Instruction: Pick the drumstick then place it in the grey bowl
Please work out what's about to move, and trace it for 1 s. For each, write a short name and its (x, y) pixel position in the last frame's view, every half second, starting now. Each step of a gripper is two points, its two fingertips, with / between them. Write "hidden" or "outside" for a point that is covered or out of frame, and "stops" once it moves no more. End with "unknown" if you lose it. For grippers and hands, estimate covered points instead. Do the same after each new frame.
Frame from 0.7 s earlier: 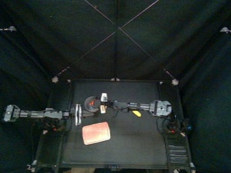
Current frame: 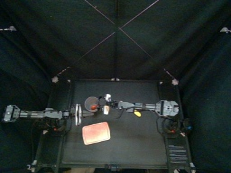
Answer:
left gripper: (94, 114)/(94, 114) (93, 112)/(93, 113) (93, 108)/(93, 109)
right gripper: (98, 99)/(96, 108) (113, 102)/(113, 111) (120, 105)/(120, 113)

